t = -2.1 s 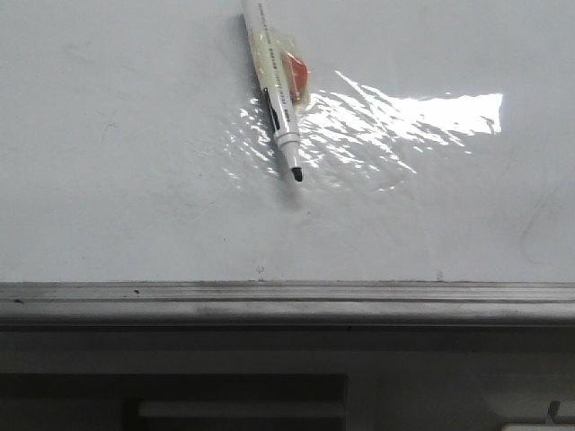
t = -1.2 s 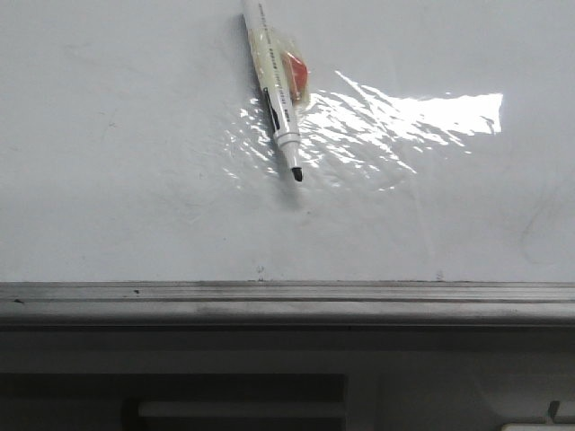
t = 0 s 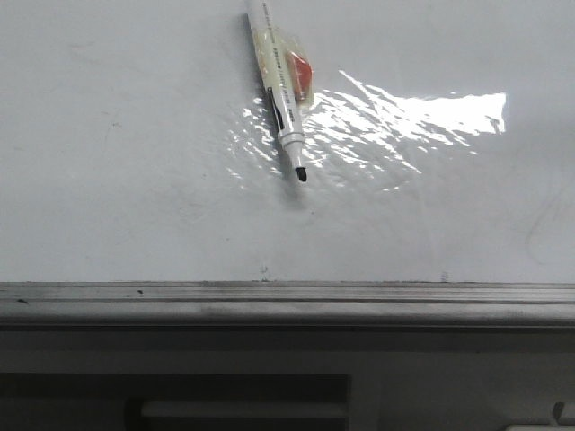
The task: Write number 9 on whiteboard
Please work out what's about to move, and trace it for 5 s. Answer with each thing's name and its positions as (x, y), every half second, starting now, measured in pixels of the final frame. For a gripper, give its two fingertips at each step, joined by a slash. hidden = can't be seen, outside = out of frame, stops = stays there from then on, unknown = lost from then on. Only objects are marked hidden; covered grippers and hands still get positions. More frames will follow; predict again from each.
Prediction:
white marker with taped red magnet: (276, 79) (276, 79) (276, 79) (276, 79) (276, 80) (292, 102) (265, 158) (266, 162) (266, 161) (263, 163) (459, 33)
left gripper: outside outside outside (290, 91)/(234, 130) (325, 115)/(271, 150) (307, 190)/(266, 199) (215, 318)/(203, 268) (191, 347)/(199, 276) (188, 349)/(198, 275) (183, 356)/(192, 279) (93, 77)/(42, 60)
right gripper: outside outside outside outside outside outside outside (550, 5)/(571, 0) (402, 80)/(427, 49) (268, 162)/(292, 132) outside

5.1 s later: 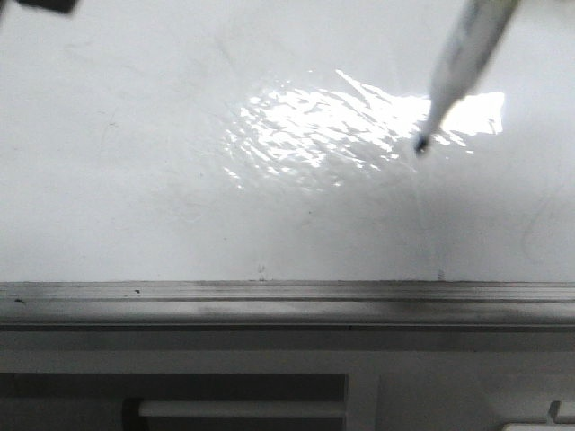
white marker with taped red magnet: (508, 0) (451, 0) (454, 2) (482, 17) (458, 59) (476, 49) (532, 126) (523, 149) (463, 81) (382, 101) (354, 115)
left gripper: (70, 7)/(4, 4) outside outside outside outside outside outside outside (103, 63)/(90, 18) (334, 253)/(328, 184) (318, 263)/(304, 207)
right gripper: outside outside outside outside (463, 42)/(471, 27) (483, 32)/(491, 18) (537, 103)/(546, 89) (533, 120)/(531, 98) (487, 49)/(463, 13) (400, 85)/(355, 22) outside

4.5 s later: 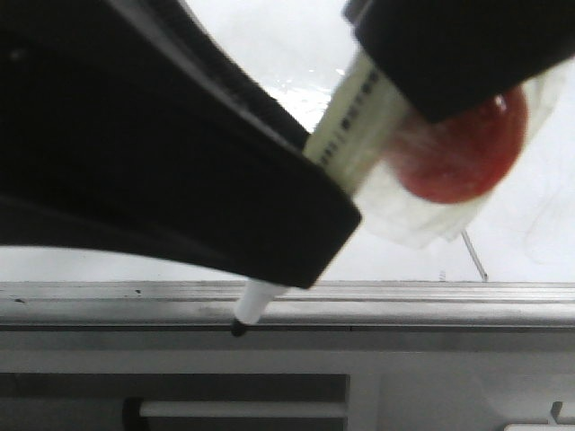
white marker with taped red magnet: (382, 101) (354, 115) (326, 130) (285, 128) (213, 75) (227, 92) (227, 106) stops
left gripper: (334, 253)/(328, 184) (318, 263)/(304, 207) (301, 274)/(280, 229) (276, 251)/(248, 224) (232, 131)/(199, 137) (249, 140)/(214, 149) (262, 138)/(216, 153) outside outside outside outside

